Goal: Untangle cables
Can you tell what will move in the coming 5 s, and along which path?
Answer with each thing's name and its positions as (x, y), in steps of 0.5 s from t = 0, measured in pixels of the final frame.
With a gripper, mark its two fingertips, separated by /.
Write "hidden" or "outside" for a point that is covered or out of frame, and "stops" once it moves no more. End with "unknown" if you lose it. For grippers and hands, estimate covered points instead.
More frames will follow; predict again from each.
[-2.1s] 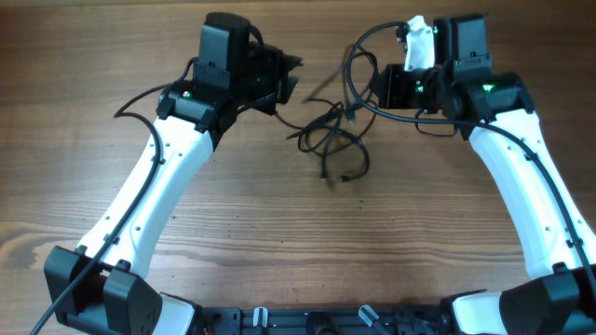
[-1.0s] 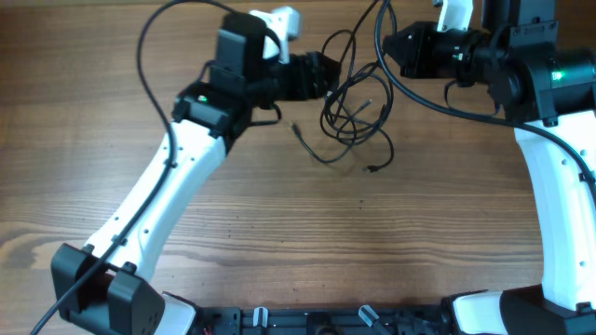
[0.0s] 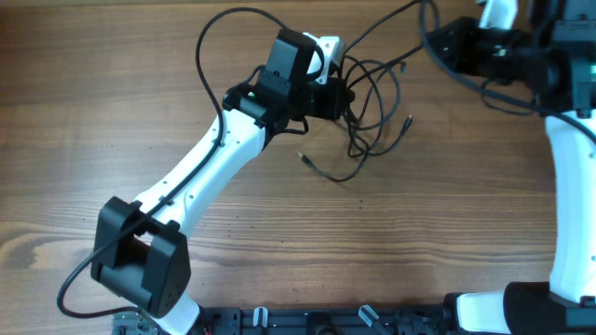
black cable: (372, 93) (373, 91) (374, 89) (374, 89) (374, 92) (369, 100) (367, 115) (376, 120) (380, 116) (386, 121) (386, 120)
black cable: (372, 112) (377, 109) (381, 106) (384, 105) (384, 108) (377, 117) (373, 131) (383, 137) (386, 141) (393, 141) (392, 141)
black cable: (368, 116) (373, 115) (377, 113) (380, 113) (380, 115) (375, 124) (373, 139) (380, 144) (380, 144) (391, 145) (390, 145)
robot's left gripper: (349, 95)/(349, 95) (327, 106)/(328, 106) (351, 83)/(352, 83) (360, 73)/(360, 73) (361, 74)/(361, 74) (365, 74)/(370, 72) (351, 82)/(359, 78) (348, 82)/(359, 76) (344, 87)/(363, 70) (361, 101)/(378, 105) (387, 83)/(400, 91)
robot's right gripper: (429, 38)/(430, 38) (523, 22)/(523, 22) (432, 37)/(444, 40) (370, 49)/(383, 53) (358, 52)/(367, 55) (360, 52)/(361, 52) (370, 62)/(370, 62) (377, 70)/(378, 70) (384, 64)/(384, 64) stops

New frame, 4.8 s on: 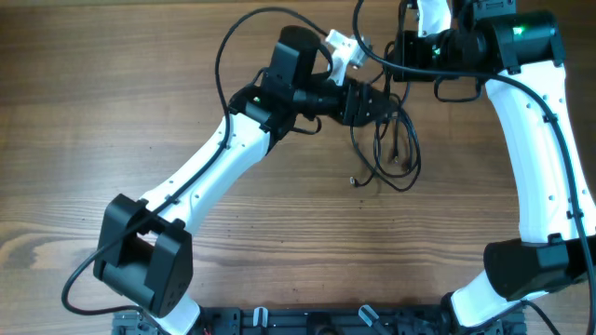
black cable: (386, 121) (386, 119) (365, 97) (334, 77) (332, 74) (318, 82) (309, 95) (280, 96) (276, 53) (278, 45) (290, 53)
black cable: (393, 141) (391, 141) (378, 131) (351, 115) (348, 113) (383, 101) (466, 105) (423, 129) (377, 146) stops
black cable: (391, 145) (389, 145) (377, 134) (351, 119) (348, 116) (386, 105) (459, 117) (412, 134) (365, 143) stops
robot's left gripper: (381, 98)/(395, 106) (389, 78)/(403, 84) (382, 71)/(382, 71) (344, 49)/(344, 49) (343, 54)/(343, 54) (295, 88)/(296, 88) (268, 95)/(268, 95) (208, 93)/(208, 92) (260, 21)/(260, 21) outside (281, 38)/(281, 37)
robot's right gripper: (386, 64)/(386, 64) (384, 64)/(385, 64) (377, 64)/(412, 67) (361, 85)/(385, 76) (356, 89)/(356, 88) (441, 48)/(441, 48) (575, 44)/(575, 44) outside (473, 43)/(495, 46) (430, 46)/(452, 46) (354, 64)/(377, 54)

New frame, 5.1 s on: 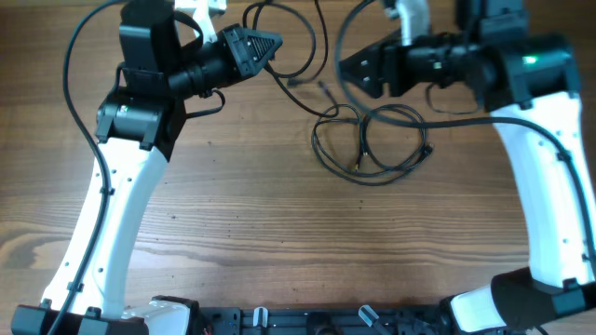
black cable: (293, 54) (259, 87) (261, 95) (272, 96) (340, 67) (461, 49) (577, 68) (588, 88) (575, 82) stops
robot's left gripper: (278, 41)/(278, 41) (267, 61)/(267, 61) (267, 63)/(268, 60) (265, 66)/(270, 55) (228, 90)/(240, 79) (218, 93)/(230, 82) (218, 94)/(230, 82) (218, 93)/(230, 81) (222, 95)/(232, 86) (243, 103)/(262, 92) (264, 116)/(294, 103)
robot's right gripper: (335, 70)/(357, 56) (283, 101)/(296, 72) (270, 100)/(278, 81) (275, 76)/(275, 75) (357, 34)/(358, 34) outside outside outside (580, 28)/outside (482, 23)/(517, 42) (465, 31)/(503, 45)

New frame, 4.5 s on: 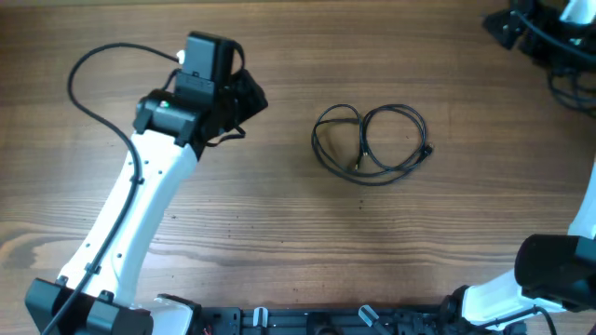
black cable: (377, 146) (377, 146) (377, 146) (377, 146) (378, 144) (378, 125) (360, 86) (332, 93) (345, 89) (371, 71) (415, 55)
robot's left gripper: (243, 103)/(262, 92) (264, 116)/(294, 103) (276, 124)/(316, 110) (291, 132)/(321, 126) (322, 146)/(331, 143) (335, 75)/(335, 75) (283, 19)/(284, 19) (265, 23)/(265, 23) (251, 20)/(251, 20) (245, 39)/(248, 14) (209, 88)/(232, 43)
robot's right gripper: (482, 23)/(517, 42) (465, 31)/(503, 45) (465, 36)/(505, 48) (466, 36)/(506, 48) (466, 36)/(506, 49) (465, 39)/(505, 51) (421, 44)/(456, 45) (330, 76)/(360, 56) (290, 80)/(300, 64) (299, 67)/(299, 67) outside

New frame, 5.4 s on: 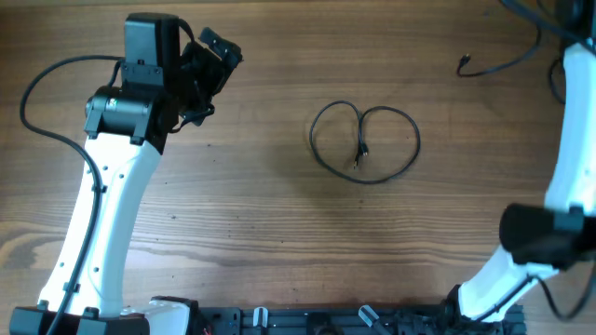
black cable: (512, 51) (568, 11) (520, 43) (500, 56) stops
black cable: (365, 143) (365, 143) (365, 143) (365, 143) (365, 143) (365, 143) (365, 143) (365, 143) (368, 142) (384, 136) (444, 131)
robot's left gripper: (210, 91)/(237, 49) (210, 90)/(237, 48) (210, 91)/(237, 49) (219, 90)/(256, 58) (178, 93)/(215, 63) (173, 95)/(213, 71) stops
robot's right gripper: outside outside (536, 20)/(565, 46) (461, 27)/(493, 45) (360, 91)/(398, 93) (329, 136)/(362, 136) (342, 131)/(366, 132) (347, 132)/(361, 133) (353, 144)/(368, 144) (362, 148)/(363, 148) (497, 89)/(498, 90)

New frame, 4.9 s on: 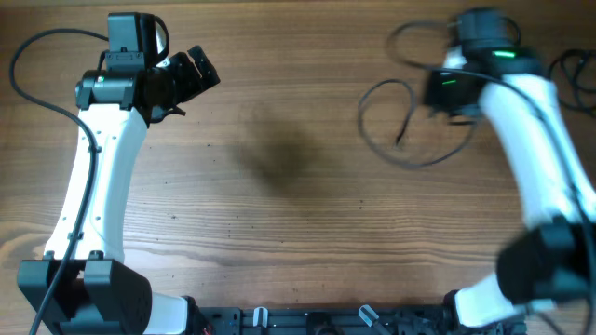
black cable: (417, 124) (552, 162) (575, 174) stops
robot's left gripper: (174, 95)/(214, 71) (174, 95)/(214, 71) (174, 95)/(214, 71) (174, 95)/(214, 71) (174, 95)/(214, 71) (174, 95)/(214, 71) (174, 95)/(214, 71) (174, 95)/(214, 71) (174, 95)/(214, 71) (174, 95)/(214, 71) (157, 86)/(201, 63)
robot's right gripper: (442, 98)/(442, 98) outside outside (530, 67)/(568, 100) (446, 87)/(489, 115) (366, 85)/(421, 72) (384, 165)/(433, 148) (389, 184)/(436, 168) stops

